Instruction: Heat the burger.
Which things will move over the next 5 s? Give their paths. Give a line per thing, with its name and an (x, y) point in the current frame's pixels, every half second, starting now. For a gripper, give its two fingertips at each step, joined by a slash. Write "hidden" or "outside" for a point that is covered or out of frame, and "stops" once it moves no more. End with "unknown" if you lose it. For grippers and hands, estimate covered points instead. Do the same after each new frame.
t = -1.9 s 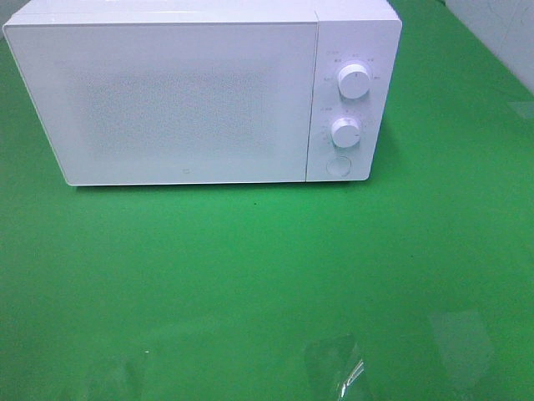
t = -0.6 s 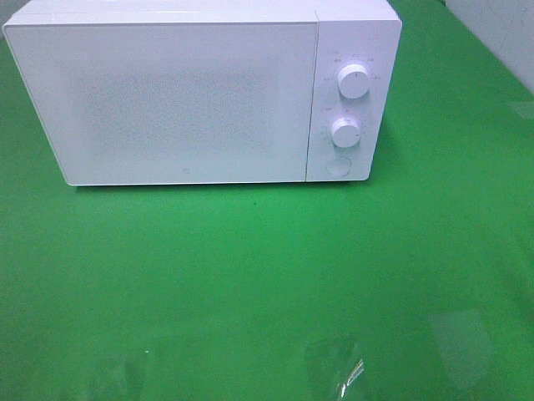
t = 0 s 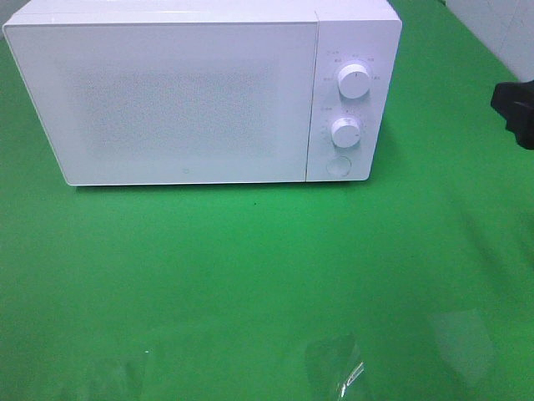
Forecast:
right gripper: (496, 94)/(501, 89) (433, 115)/(439, 111) (372, 139)/(378, 138) (340, 142)/(346, 141) (349, 151)/(352, 147) (359, 162)/(361, 157) (359, 174)/(359, 168) (349, 172)/(349, 166) (341, 173)/(342, 168) (337, 171)/(338, 166) (336, 166)/(337, 160)

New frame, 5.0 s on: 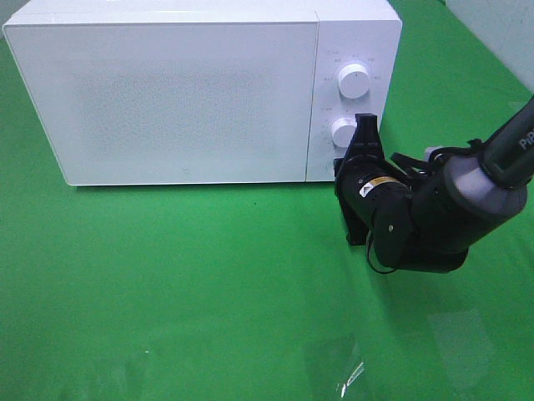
white microwave door: (165, 104) (165, 104) (165, 104) (165, 104) (156, 123) (140, 155) (103, 180) stops
right gripper: (336, 166)/(337, 160) (335, 164)/(336, 159) (335, 166)/(336, 160) (336, 166)/(337, 160) (335, 166)/(336, 160) (334, 165)/(335, 160) (334, 165)/(335, 160) (324, 156)/(325, 150) (321, 168)/(323, 162) (307, 164)/(311, 159) (282, 178)/(287, 174)

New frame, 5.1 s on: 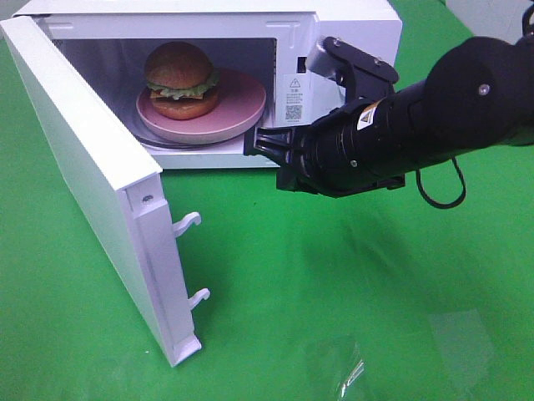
right gripper: (278, 183)/(284, 180) (314, 169)/(319, 165) (335, 171)/(329, 159) (328, 183)/(309, 140) (311, 189)/(285, 124) (262, 174)/(246, 114) (237, 161)/(229, 106) (232, 157)/(228, 106) (239, 154)/(235, 112) (242, 139)/(239, 124) (243, 135)/(241, 128)

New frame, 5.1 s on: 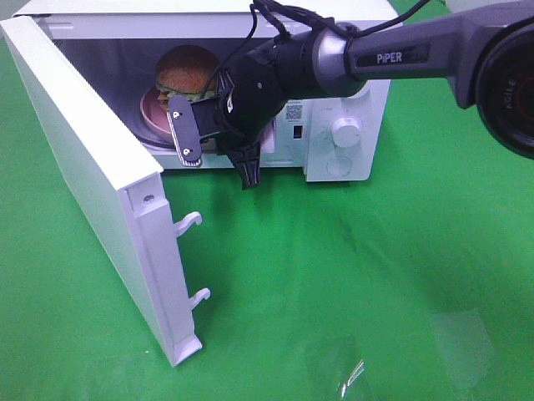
burger: (191, 84) (187, 88) (183, 93) (194, 104) (215, 119) (235, 133) (275, 151) (328, 167) (425, 158) (494, 156) (528, 138)
pink plate: (206, 109) (203, 115) (200, 120) (212, 132) (233, 149) (255, 166) (298, 189) (355, 207) (446, 204) (510, 198) (532, 172)
right gripper: (244, 135)/(241, 128) (243, 141)/(240, 133) (242, 146)/(240, 138) (258, 160)/(255, 151) (284, 179)/(281, 169) (310, 198)/(308, 188) (363, 221)/(361, 211) (433, 242)/(431, 231) (517, 236)/(516, 225) (532, 222)/(532, 211) (532, 198)/(532, 187)

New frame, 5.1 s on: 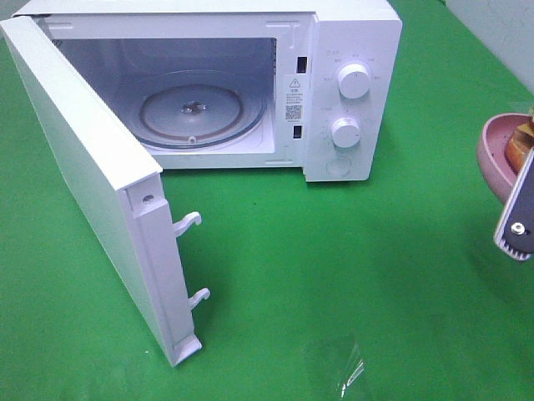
burger: (532, 134) (532, 184) hidden hidden hidden hidden hidden hidden hidden hidden hidden
pink plate: (532, 165) (532, 219) hidden hidden hidden (532, 274) stops
right gripper: (532, 192)/(532, 182) (532, 252)/(532, 242) (528, 255)/(528, 246) (519, 270)/(520, 261) (512, 281)/(519, 269) (493, 285)/(519, 257) (469, 248)/(511, 230) outside outside outside outside

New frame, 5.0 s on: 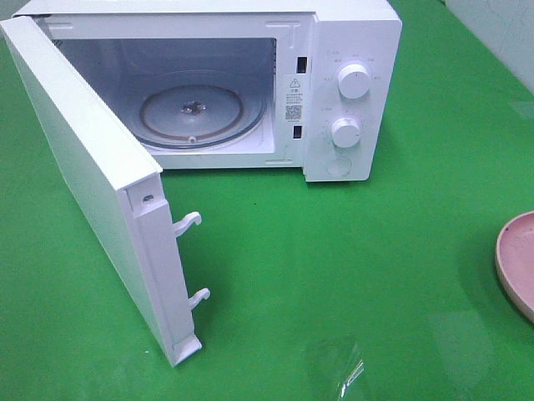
white microwave door: (103, 180) (103, 180) (103, 180) (103, 180) (103, 180) (103, 180) (103, 180) (103, 180) (103, 180) (130, 160) (154, 142)
left gripper: outside outside outside outside outside outside outside outside (44, 145)/(48, 153) (81, 144)/(85, 151) (113, 142)/(118, 150)

